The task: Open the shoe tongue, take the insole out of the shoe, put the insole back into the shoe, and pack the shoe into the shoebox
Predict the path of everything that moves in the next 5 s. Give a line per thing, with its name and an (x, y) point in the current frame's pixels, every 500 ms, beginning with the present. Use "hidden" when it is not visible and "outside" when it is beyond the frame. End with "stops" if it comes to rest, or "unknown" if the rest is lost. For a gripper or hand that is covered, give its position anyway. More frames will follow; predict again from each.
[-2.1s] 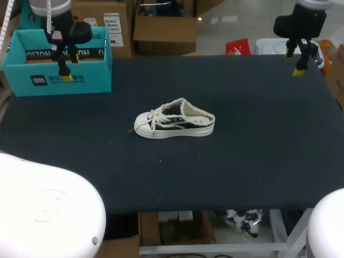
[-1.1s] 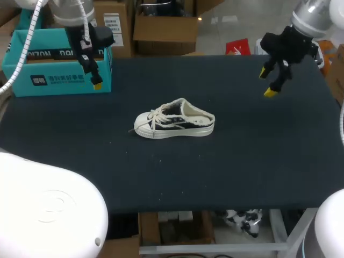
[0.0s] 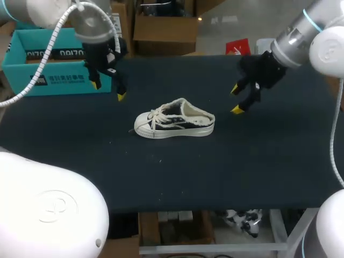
robot's left gripper: (109, 89) (127, 92) (141, 95) (146, 98) (148, 97) (152, 98) (165, 100) (174, 103) (177, 108) (170, 104) (150, 111)
robot's right gripper: (237, 100) (219, 114) (217, 119) (210, 122) (203, 124) stops

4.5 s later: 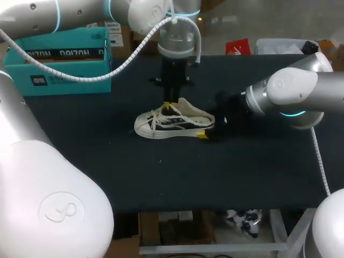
robot's left gripper: (170, 104) (150, 111) (146, 110) (154, 91) (163, 87) (174, 100) (178, 110) (176, 123) (175, 128) stops

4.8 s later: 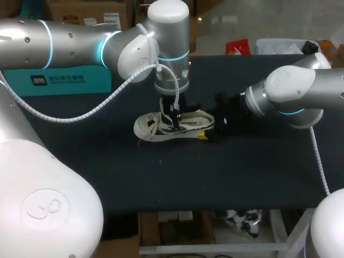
white and blue insole: (176, 125) (176, 124) (176, 123) (177, 122) (177, 121) (177, 120) (179, 117) (185, 111) (190, 103) (187, 94) (164, 92)
robot's left gripper: (175, 130) (175, 127) (176, 122) (178, 117) (178, 116) (178, 115) (183, 110) (184, 106) (188, 94) (186, 86) (155, 83)
robot's right gripper: (202, 127) (202, 126) (202, 126) (202, 125) (203, 125) (203, 125) (203, 126) (202, 126) (203, 126) (215, 119) (210, 98)

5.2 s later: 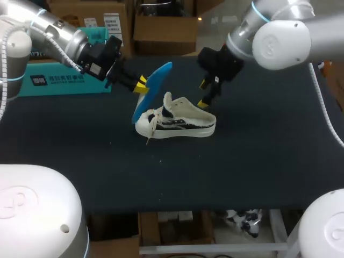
black and white canvas shoe: (176, 119) (176, 119) (176, 119) (176, 119) (176, 120) (178, 121) (180, 123) stops
white and blue insole: (151, 92) (131, 101) (118, 109) (118, 111) (127, 101) (135, 93) (144, 86) (152, 80) (154, 84) (155, 87) (154, 83)
robot's left gripper: (144, 86) (122, 95) (112, 103) (111, 106) (121, 96) (137, 78) (148, 69) (148, 72) (151, 76) (152, 80) (152, 79)
robot's right gripper: (203, 94) (190, 96) (185, 102) (184, 105) (185, 105) (183, 107) (187, 113) (194, 114) (203, 112) (208, 112) (215, 113)

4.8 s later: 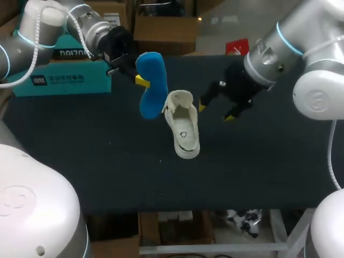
white and blue insole: (153, 85) (156, 80) (161, 76) (166, 75) (170, 92) (176, 106) (182, 116) (187, 124) (189, 124) (191, 122) (193, 131)
robot's left gripper: (149, 78) (156, 74) (158, 68) (163, 70) (170, 89) (176, 97) (183, 109) (187, 115) (188, 116) (187, 118) (168, 106)
robot's right gripper: (216, 112) (211, 115) (212, 114) (212, 115) (208, 118) (203, 117) (205, 126) (203, 125) (201, 123) (200, 124) (202, 127)

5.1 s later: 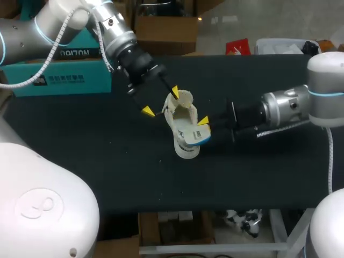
white and blue insole: (193, 133) (194, 132) (194, 129) (192, 128) (190, 127) (187, 127) (186, 128) stops
robot's left gripper: (165, 103) (157, 100) (154, 95) (150, 104) (150, 108) (165, 117) (173, 122) (176, 124) (178, 125) (177, 122) (178, 121)
robot's right gripper: (202, 127) (200, 126) (201, 124) (199, 124) (199, 125) (195, 125) (194, 129) (194, 131) (194, 134) stops

